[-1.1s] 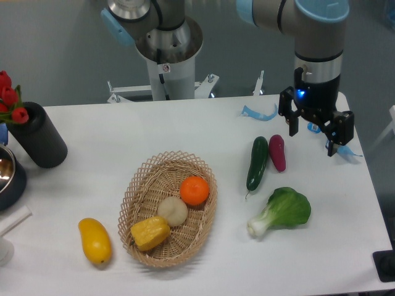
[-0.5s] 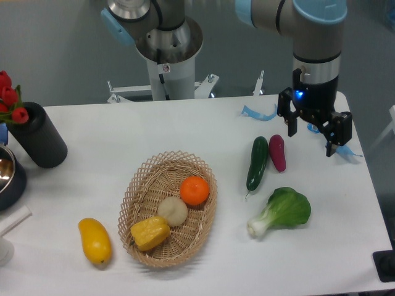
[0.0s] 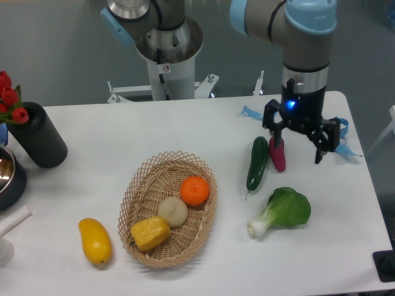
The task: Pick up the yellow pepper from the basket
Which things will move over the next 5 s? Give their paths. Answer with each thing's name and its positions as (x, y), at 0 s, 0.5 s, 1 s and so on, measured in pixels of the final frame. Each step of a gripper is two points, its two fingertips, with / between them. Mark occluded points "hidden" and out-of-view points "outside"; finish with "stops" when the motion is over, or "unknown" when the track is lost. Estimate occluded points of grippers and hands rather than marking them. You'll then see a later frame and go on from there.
yellow bell pepper: (150, 233) (150, 233) (150, 233) (150, 233) (150, 233) (150, 233) (150, 233) (150, 233) (149, 235) (163, 234) (189, 230)
gripper: (317, 160)/(279, 146) (276, 186)/(237, 173) (250, 203)/(211, 189) (224, 210)/(189, 191) (204, 214)/(174, 192) (189, 225)/(163, 202) (175, 237)/(151, 213) (163, 238)/(140, 214) (161, 240)/(139, 217) (153, 234)/(148, 228) (163, 226)/(160, 223)

